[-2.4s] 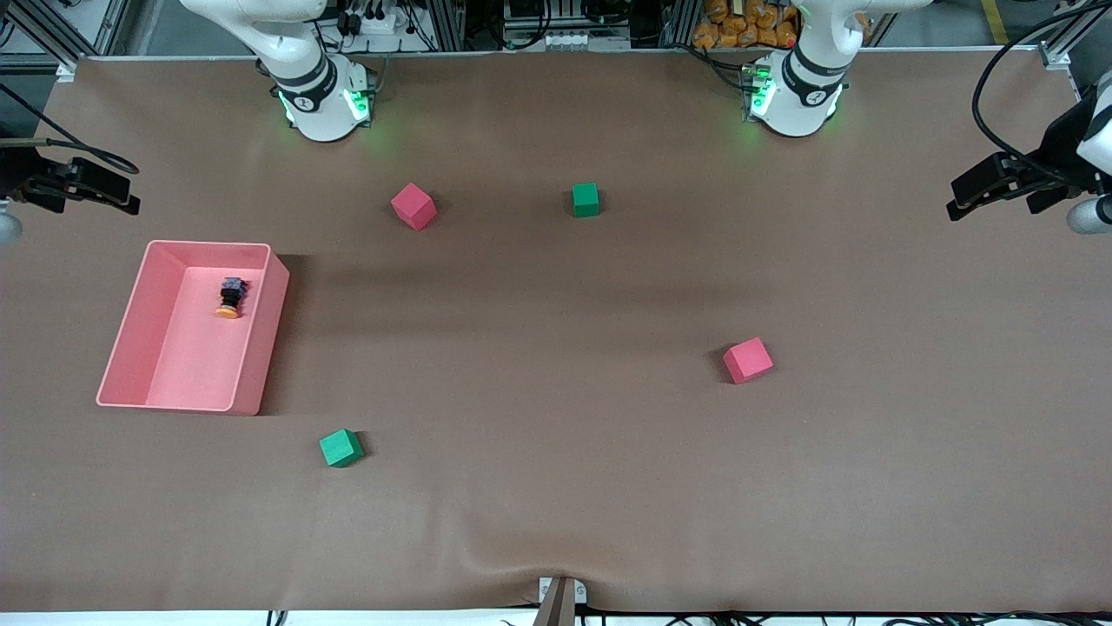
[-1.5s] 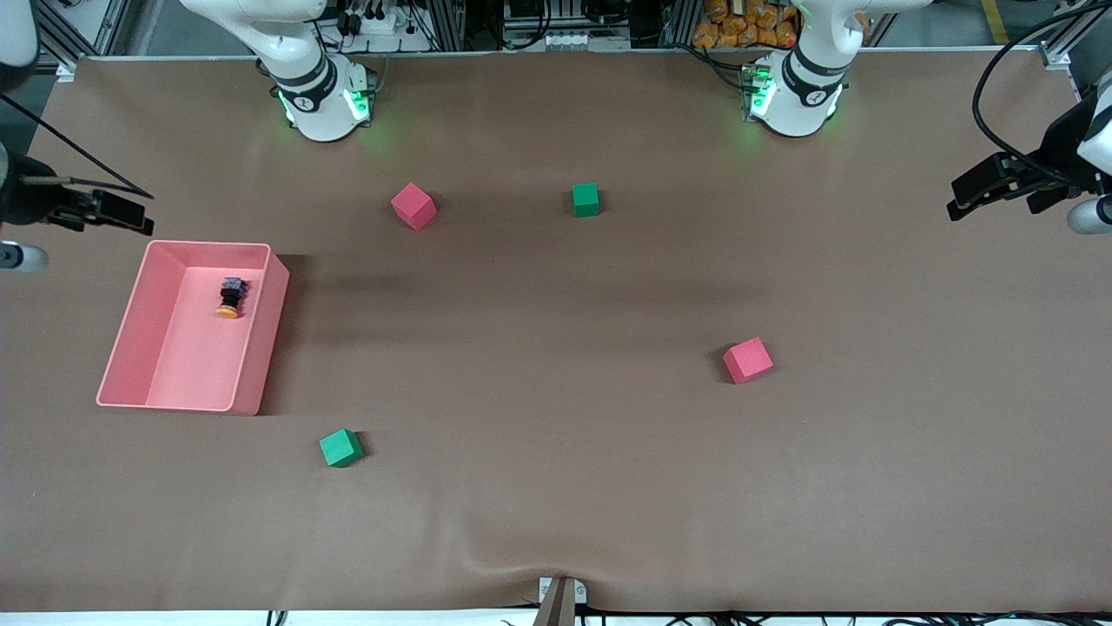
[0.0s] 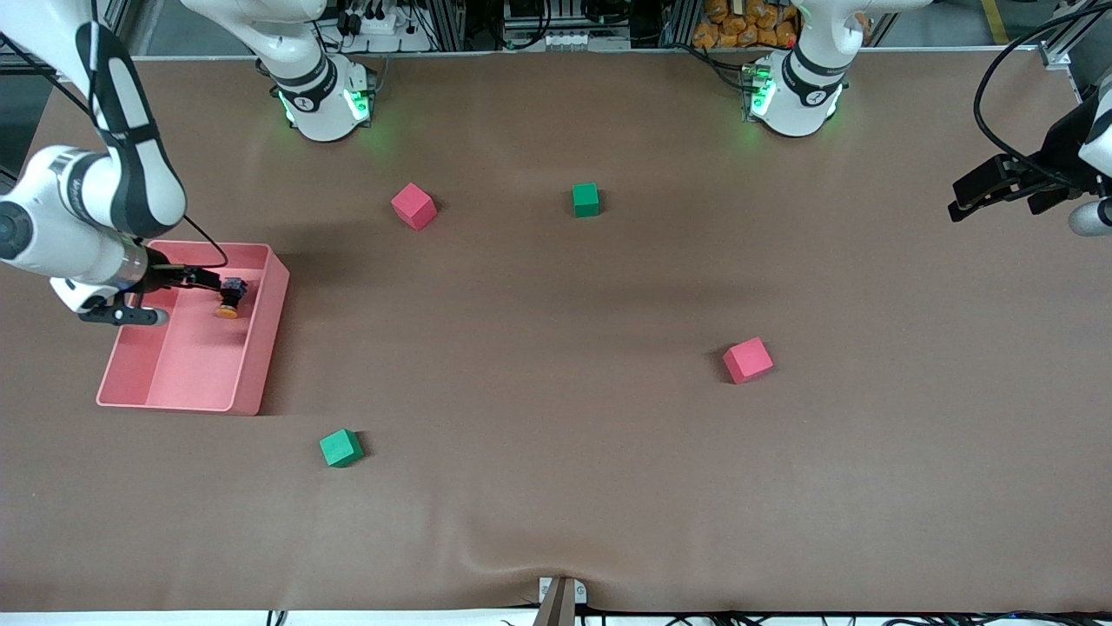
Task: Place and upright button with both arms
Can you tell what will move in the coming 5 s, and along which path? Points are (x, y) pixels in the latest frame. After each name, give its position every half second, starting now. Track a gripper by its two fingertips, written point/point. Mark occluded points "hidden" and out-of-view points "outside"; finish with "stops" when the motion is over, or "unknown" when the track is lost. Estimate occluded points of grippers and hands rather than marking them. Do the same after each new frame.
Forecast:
black push button with orange cap: (231, 297) (231, 297) (231, 297) (231, 297) (231, 297) (231, 297) (231, 297) (212, 305) (180, 315) (136, 326) (102, 332)
robot's right gripper: (169, 283)/(215, 285) (184, 293)/(228, 295) (195, 298)/(239, 299) (199, 297)/(242, 298) (204, 290)/(246, 291) (206, 285)/(249, 286) (219, 286)/(243, 286) (211, 293)/(230, 293) (174, 308)/(194, 307) (129, 317)/(152, 315) (90, 327)/(116, 321)

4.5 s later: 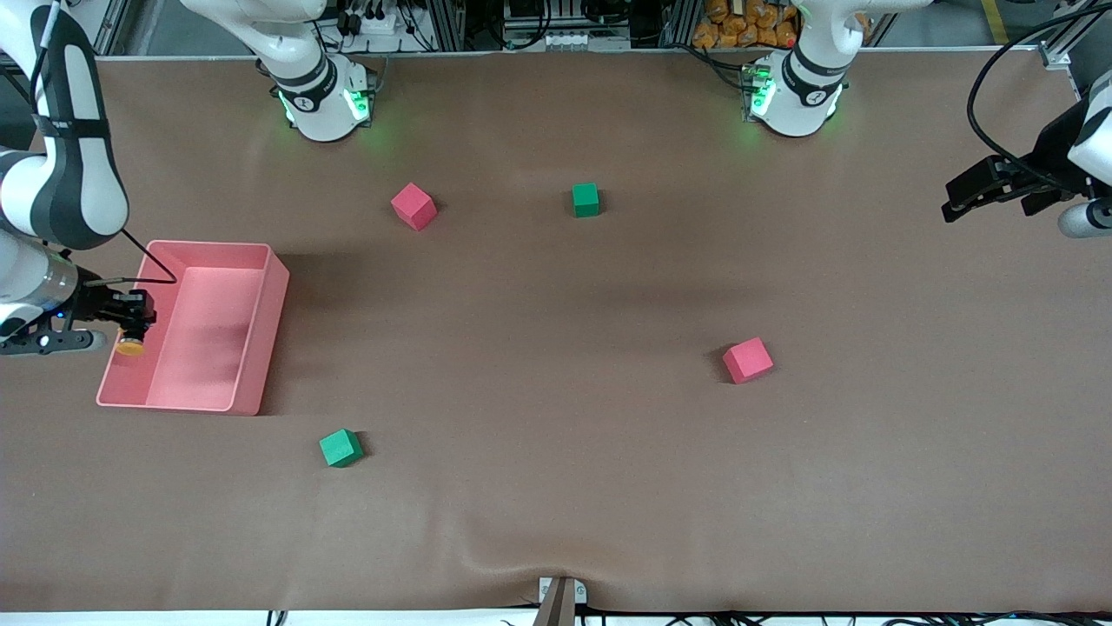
black push button with orange cap: (134, 327) (100, 332) (88, 325) (146, 327) (255, 323) (373, 310) (470, 300) (534, 305) (563, 312) (576, 316) (579, 317)
robot's left gripper: (948, 216)/(1021, 209) (949, 216)/(1022, 209) (949, 217)/(1022, 209) (946, 219)/(1019, 212) (943, 220)/(1015, 213) (944, 220)/(1016, 213) (944, 221)/(1016, 214) (942, 221)/(1014, 214) (941, 221)/(1013, 215) (933, 224)/(1005, 218) (905, 220)/(977, 218)
robot's right gripper: (127, 318)/(151, 316) (88, 327)/(114, 322) (68, 319)/(95, 312) (124, 325)/(150, 317) (233, 323)/(258, 315) (358, 302)/(381, 293) (455, 288)/(477, 283) (522, 293)/(542, 291) (556, 300)/(575, 300) (568, 304)/(587, 303) (556, 309)/(594, 305)

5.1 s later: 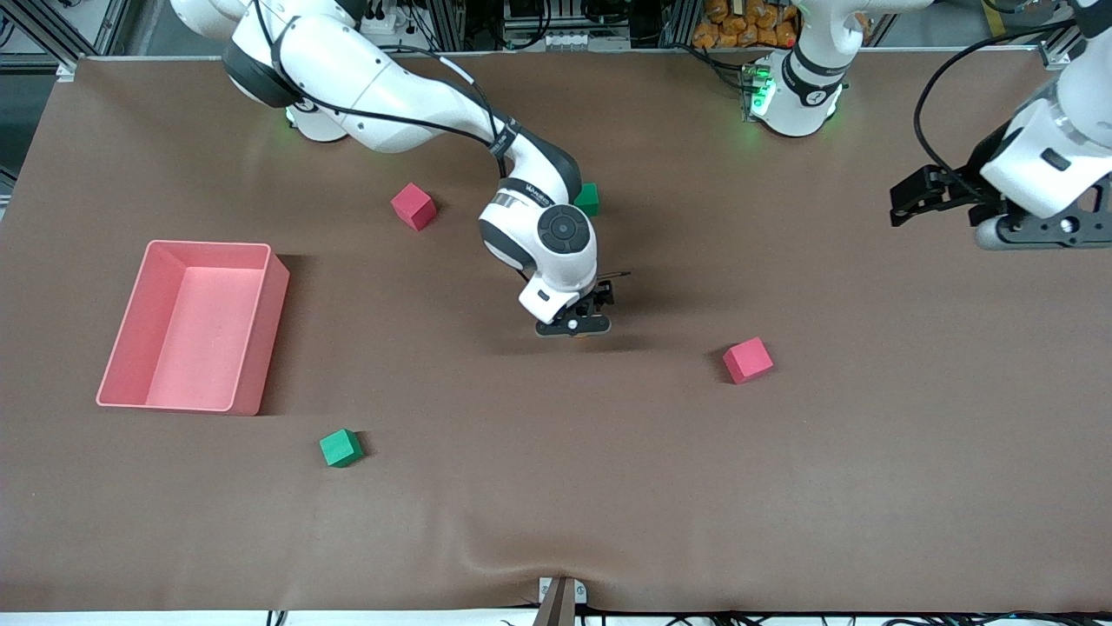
robot's left gripper: (896, 221)/(968, 219) (854, 236)/(922, 237) (774, 264)/(838, 263) (707, 291)/(766, 289) (629, 305)/(683, 303) (584, 316)/(634, 315) (560, 310)/(607, 310) (554, 313)/(599, 314) (547, 308)/(591, 308) (553, 310)/(593, 309) (559, 309)/(589, 309)
robot's right gripper: (551, 310)/(594, 307) (520, 309)/(570, 310) (458, 298)/(514, 300) (368, 303)/(428, 301) (284, 305)/(346, 300) (186, 301)/(251, 293) (80, 255)/(156, 248) (31, 216)/(108, 212) (31, 205)/(107, 202) (45, 215)/(117, 211) (31, 241)/(98, 241)

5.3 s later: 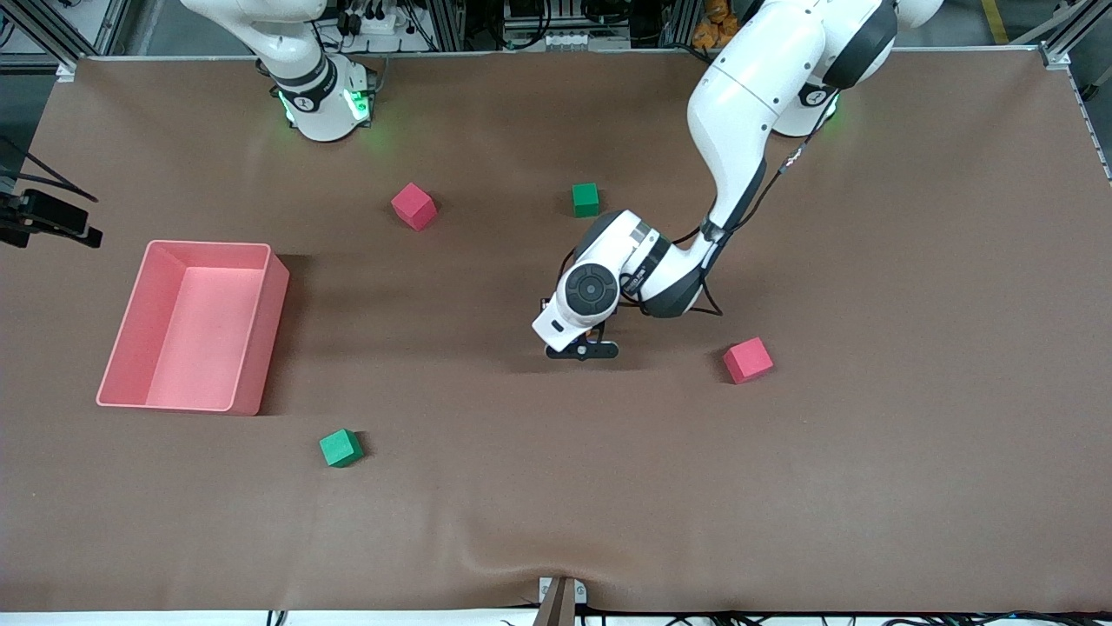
black push button with orange cap: (579, 317) (581, 320) (578, 319) (567, 312) (558, 305) (560, 300) (550, 293) (554, 297) stops
robot's left gripper: (564, 310)/(584, 310) (563, 313)/(583, 312) (563, 320)/(584, 317) (545, 312)/(565, 305) (543, 306)/(561, 295) (545, 307)/(563, 295) (534, 301)/(552, 291) (542, 307)/(560, 298) (550, 311)/(568, 302) stops

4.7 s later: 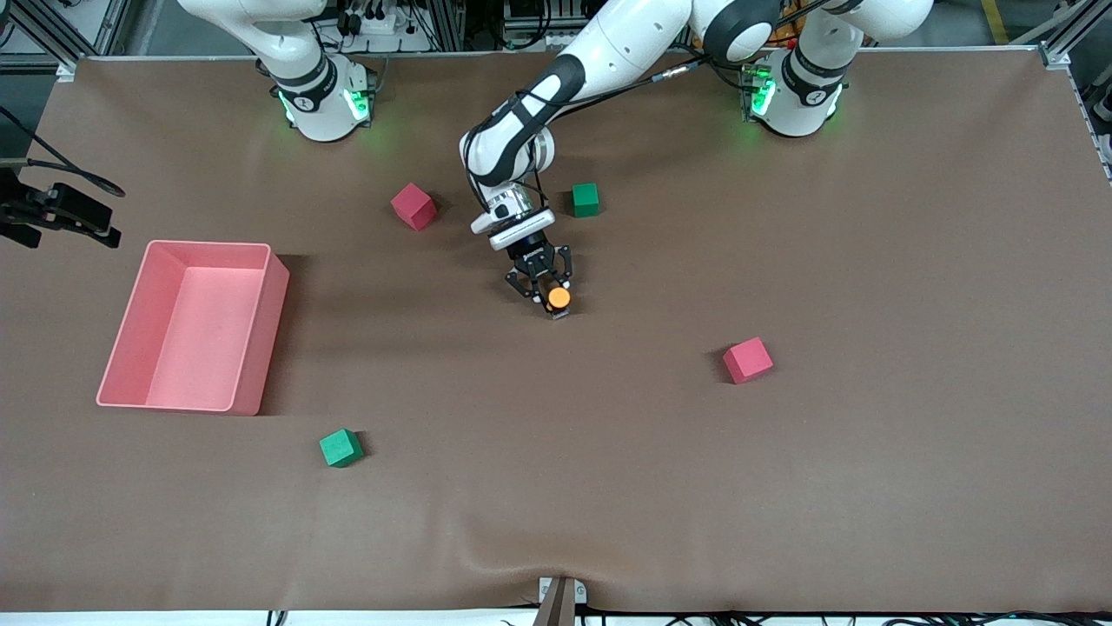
robot's left gripper: (550, 311)/(568, 302) (548, 312)/(572, 300) (536, 310)/(575, 290) (518, 283)/(557, 263) (521, 269)/(565, 242) (578, 294)/(628, 262) (650, 332)/(708, 303) (711, 348)/(772, 324) (754, 350)/(816, 332) (791, 320)/(857, 303) (851, 246)/(921, 234)

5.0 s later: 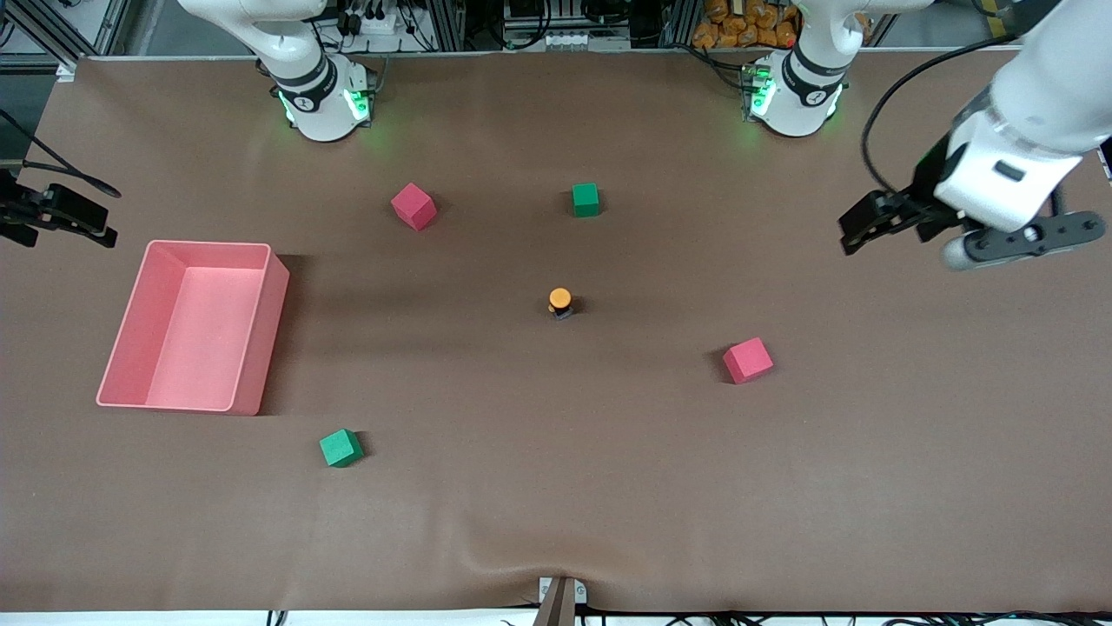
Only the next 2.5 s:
robot's left gripper: (847, 249)/(916, 236) (939, 221)/(1011, 213) (974, 196)/(1047, 189) (986, 197)/(1058, 189) (980, 198)/(1051, 192) (977, 199)/(1049, 193)

